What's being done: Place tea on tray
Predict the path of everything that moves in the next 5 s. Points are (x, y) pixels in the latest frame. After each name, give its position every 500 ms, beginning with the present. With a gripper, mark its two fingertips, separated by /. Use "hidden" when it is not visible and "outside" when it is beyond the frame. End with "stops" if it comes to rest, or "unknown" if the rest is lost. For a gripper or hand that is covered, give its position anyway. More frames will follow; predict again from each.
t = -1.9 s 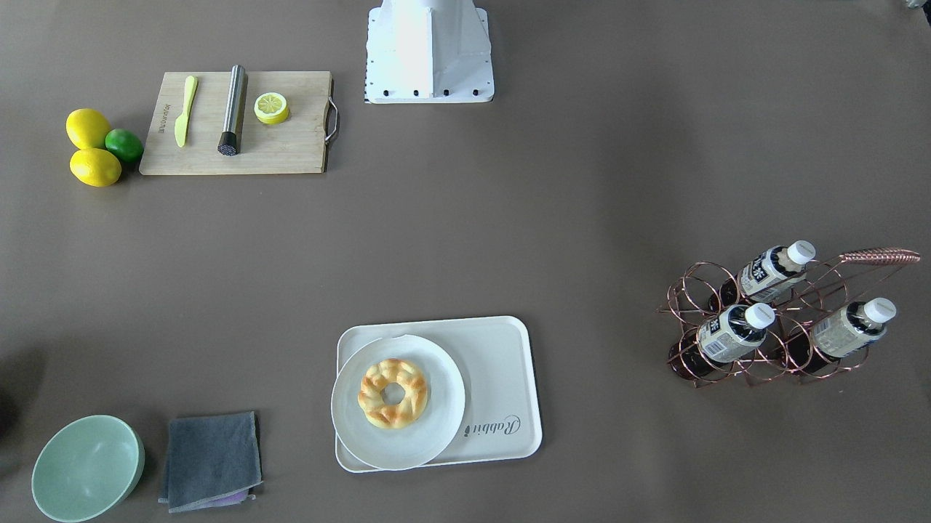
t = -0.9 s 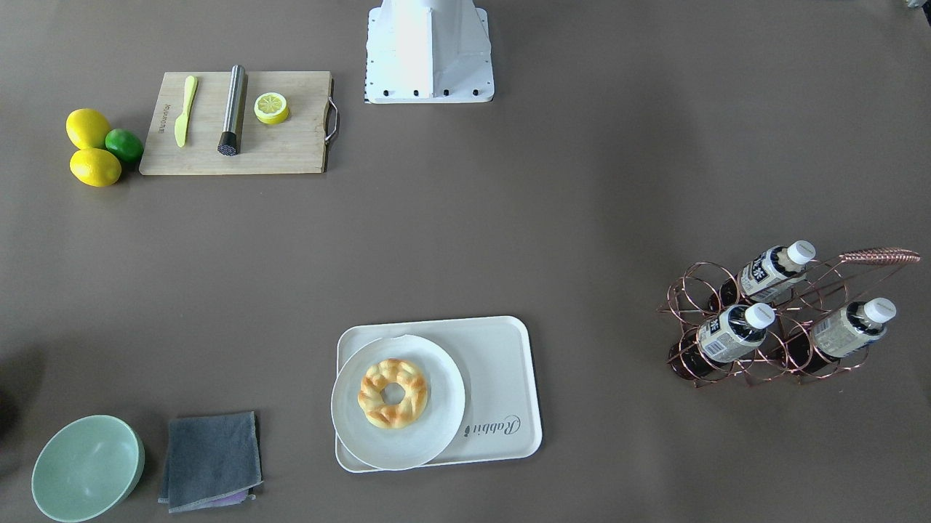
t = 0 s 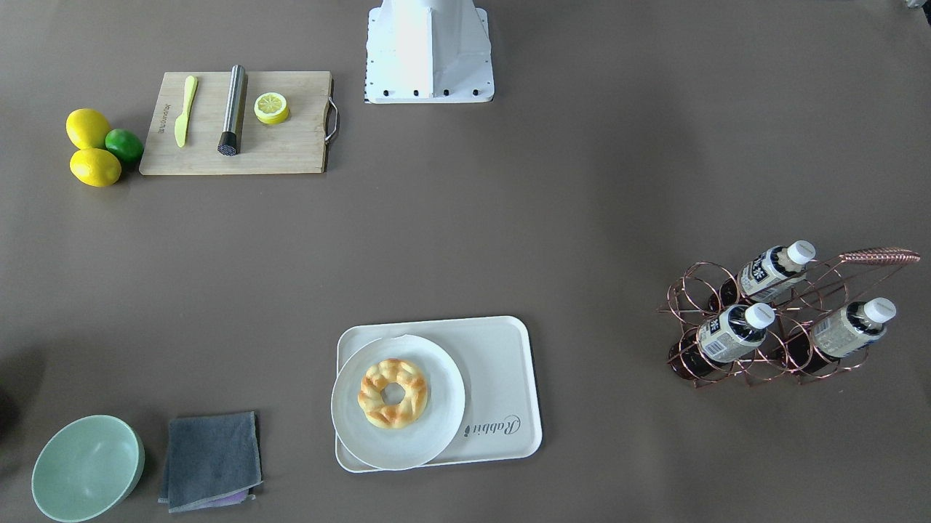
tea bottle with white cap: (761, 279) (761, 279) (761, 279) (761, 279) (761, 279) (761, 279) (761, 279) (771, 275) (807, 261) (844, 246) (830, 214)
robot's left gripper: outside outside (926, 187)/(860, 178) (868, 247)/(805, 243) (825, 262)/(767, 259) (813, 263)/(770, 261) (817, 260)/(775, 258) (804, 259)/(783, 257) (826, 248)/(805, 246) (910, 216)/(885, 214) (920, 161)/(894, 158)

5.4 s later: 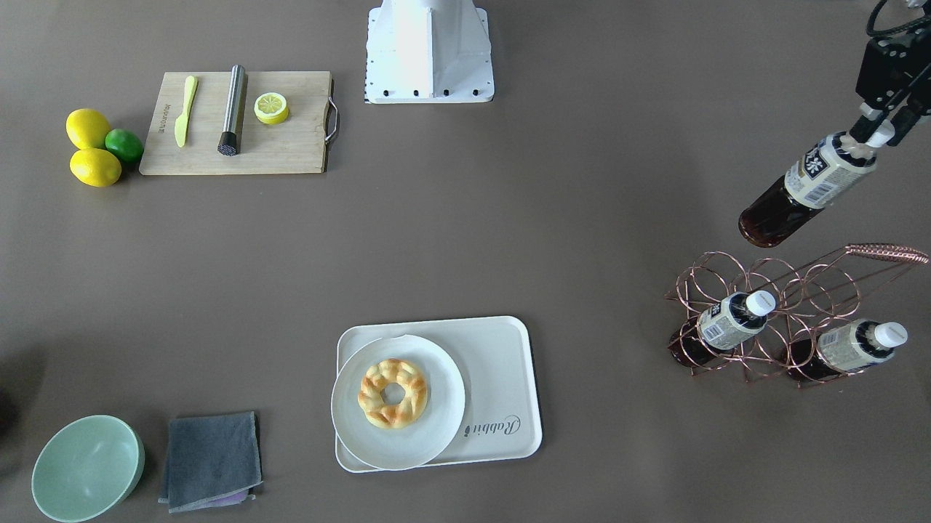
tea bottle with white cap: (812, 187) (686, 177) (565, 180) (490, 178) (450, 173) (438, 172) stops
robot's left gripper: (841, 136)/(817, 133) (687, 136)/(663, 134) (524, 149)/(501, 149) (460, 147)/(438, 147) (449, 143)/(428, 143) (450, 143)/(429, 143) (462, 138)/(413, 136) (521, 145)/(461, 142) (701, 175)/(634, 168) (865, 192)/(789, 183) (927, 202)/(854, 189)
robot's right gripper: outside outside outside outside outside outside outside outside (32, 122)/outside (249, 91)/(188, 105) (396, 69)/(333, 75)

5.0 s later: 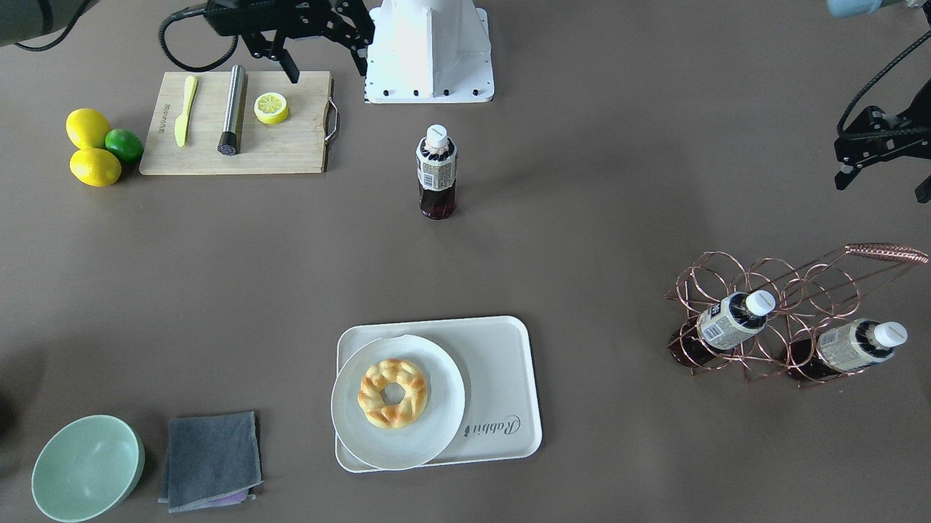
tea bottle with white cap: (438, 174) (438, 174) (438, 174) (438, 174) (438, 174) (438, 177) (436, 196) (441, 224) (461, 279) (482, 334) (496, 372)
robot's left gripper: (925, 201)/(853, 188) outside/(891, 176) outside/(914, 159) outside/(920, 152) stops
robot's right gripper: (392, 69)/(330, 75) (449, 86)/(388, 89) (469, 109)/(413, 112) (469, 127)/(418, 131) (461, 135)/(417, 138) (451, 140)/(423, 142) (446, 145)/(425, 147) (461, 197)/(437, 199) (509, 302)/(483, 302) (518, 342)/(493, 342) (520, 349)/(495, 350)

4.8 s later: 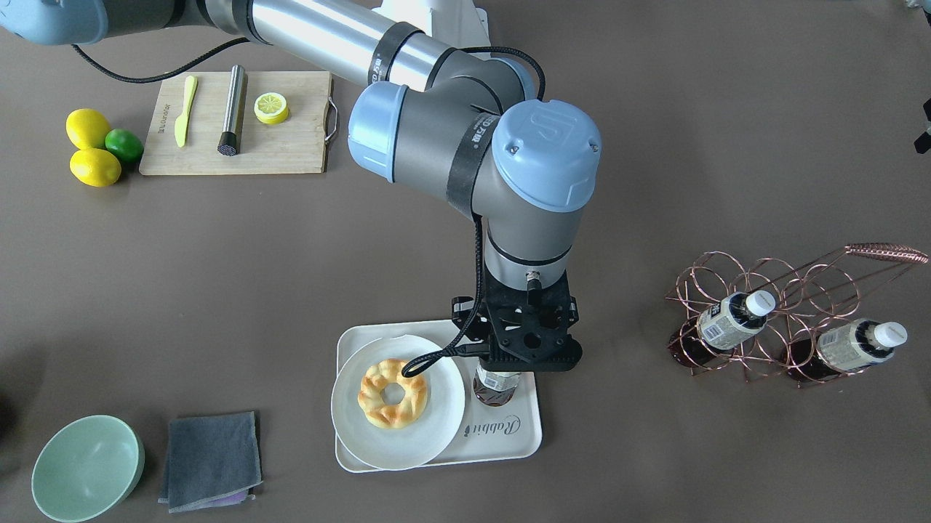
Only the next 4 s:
robot's left gripper: outside/(920, 148) outside/(921, 150) outside/(921, 151) outside/(928, 150) outside outside outside stops
robot's right gripper: (519, 349)/(494, 349) (521, 349)/(495, 349) (528, 349)/(489, 349) (525, 335)/(446, 339) (306, 333)/(221, 351) (55, 310)/outside outside outside outside

